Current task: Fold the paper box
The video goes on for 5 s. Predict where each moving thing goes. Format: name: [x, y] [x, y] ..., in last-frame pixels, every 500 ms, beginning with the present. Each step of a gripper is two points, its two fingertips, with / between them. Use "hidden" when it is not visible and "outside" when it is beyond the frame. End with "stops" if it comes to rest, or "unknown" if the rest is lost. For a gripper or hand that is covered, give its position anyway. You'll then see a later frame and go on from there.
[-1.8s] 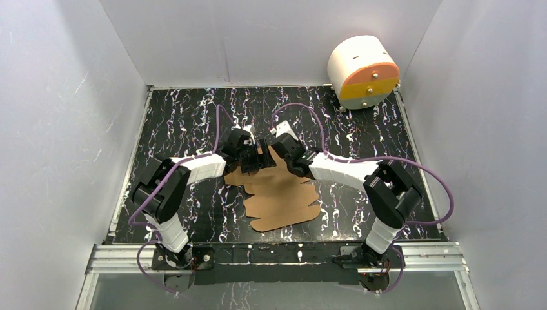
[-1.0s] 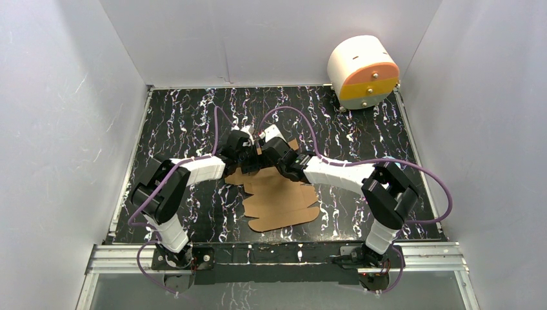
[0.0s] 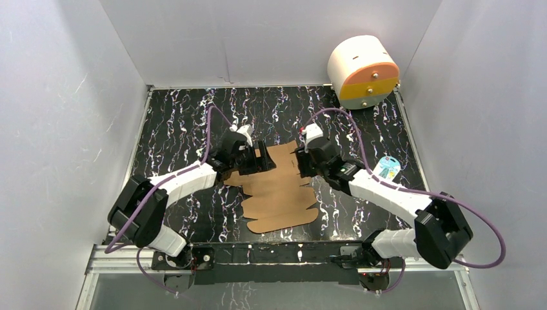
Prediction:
robot's left gripper: [259, 169]/[275, 166] [261, 180]/[278, 178] [261, 182]/[278, 180] [262, 181]/[279, 179] [263, 181]/[280, 179] [262, 181]/[280, 179] [241, 162]/[260, 158] [226, 161]/[243, 153] [230, 156]/[243, 148] [240, 157]/[243, 155] [241, 151]/[241, 151]
robot's right gripper: [299, 166]/[310, 162] [304, 174]/[314, 174] [301, 180]/[310, 180] [302, 179]/[304, 179] [296, 181]/[298, 180] [295, 180]/[300, 179] [296, 174]/[305, 171] [290, 172]/[306, 165] [290, 173]/[306, 166] [290, 174]/[306, 166] [275, 158]/[289, 146]

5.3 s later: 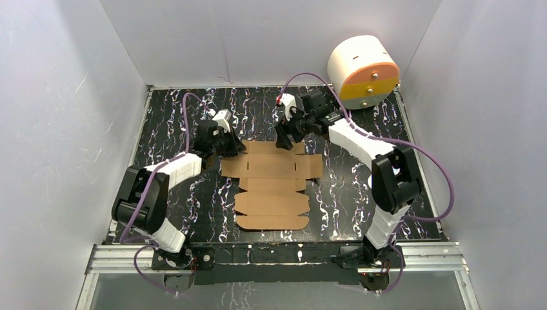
brown cardboard box blank: [272, 183] [272, 188] [271, 188] [270, 188] [269, 186] [274, 180] [276, 180] [276, 182] [275, 173] stops
robot's left gripper: [245, 147]/[245, 147] [248, 154]/[248, 154] [247, 150]/[248, 150] [247, 151]/[248, 151] [235, 141]/[241, 141] [216, 143]/[224, 140] [216, 148]/[225, 144] [220, 153]/[229, 150] [218, 151]/[228, 147] [220, 151]/[229, 147] [236, 148]/[239, 147]
robot's right gripper: [276, 146]/[286, 134] [275, 151]/[280, 138] [275, 155]/[276, 150] [274, 155]/[274, 154] [273, 152]/[273, 152] [275, 143]/[275, 143] [277, 149]/[277, 149] [278, 154]/[278, 154] [270, 141]/[270, 141] [271, 147]/[271, 147] [270, 147]/[270, 147]

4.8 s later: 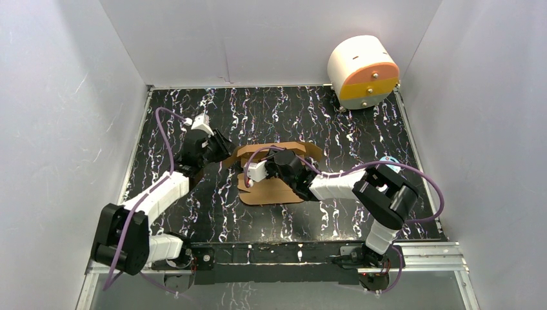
robot's left gripper: [231, 147]/[235, 145] [241, 152]/[243, 151] [243, 151]/[246, 150] [236, 152]/[240, 150] [219, 153]/[225, 150] [232, 166]/[237, 163] [238, 167]/[242, 164] [248, 166]/[252, 164] [243, 163]/[247, 161] [226, 160]/[231, 158] [212, 158]/[217, 156]

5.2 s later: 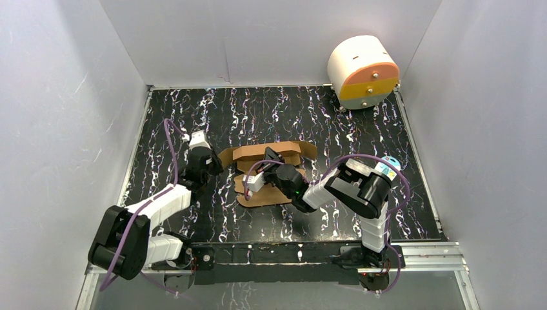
robot's left gripper: [215, 161]/[219, 160] [225, 158]/[225, 158] [231, 162]/[231, 162] [236, 165]/[236, 165] [240, 168]/[241, 168] [231, 157]/[235, 156] [235, 152]/[239, 150] [241, 158]/[244, 157] [236, 155]/[239, 154] [231, 153]/[234, 151] [232, 152]/[235, 151]
robot's right gripper: [266, 148]/[266, 148] [266, 148]/[266, 148] [266, 148]/[266, 148] [268, 146]/[268, 146] [271, 141]/[271, 141] [270, 141]/[270, 141] [271, 143]/[271, 143] [267, 145]/[267, 145] [262, 145]/[262, 145] [264, 151]/[263, 145] [278, 150]/[278, 137]

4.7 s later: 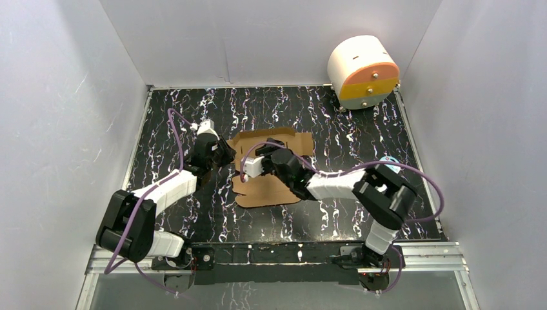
brown cardboard box blank: [269, 166] [268, 167] [268, 167] [268, 167] [267, 167] [262, 166] [264, 167] [261, 169] [261, 173] stops
robot's left gripper: [231, 152]/[234, 151] [231, 154]/[234, 152] [229, 158]/[232, 156] [229, 159]/[233, 157] [230, 160]/[234, 158] [230, 160]/[233, 159] [229, 162]/[232, 161] [226, 163]/[229, 162] [221, 156]/[224, 154] [222, 154]/[225, 152] [231, 153]/[234, 152]
robot's right gripper: [268, 149]/[268, 139] [285, 138]/[287, 122] [284, 131]/[286, 116] [278, 134]/[279, 122] [276, 135]/[277, 129] [278, 136]/[278, 136] [277, 133]/[277, 133] [277, 141]/[277, 141] [276, 149]/[276, 149] [279, 155]/[279, 155] [279, 158]/[279, 158]

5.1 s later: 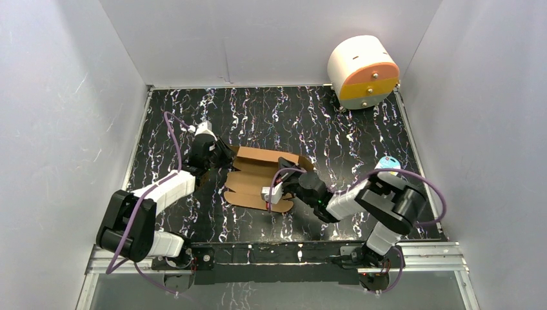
robot's left gripper: [232, 153]/[234, 152] [230, 156]/[232, 154] [225, 159]/[229, 157] [232, 164]/[236, 162] [238, 162]/[241, 161] [240, 163]/[243, 162] [225, 157]/[229, 156] [206, 154]/[211, 152] [214, 151]/[220, 151] [212, 143]/[219, 145] [222, 144]/[224, 145]

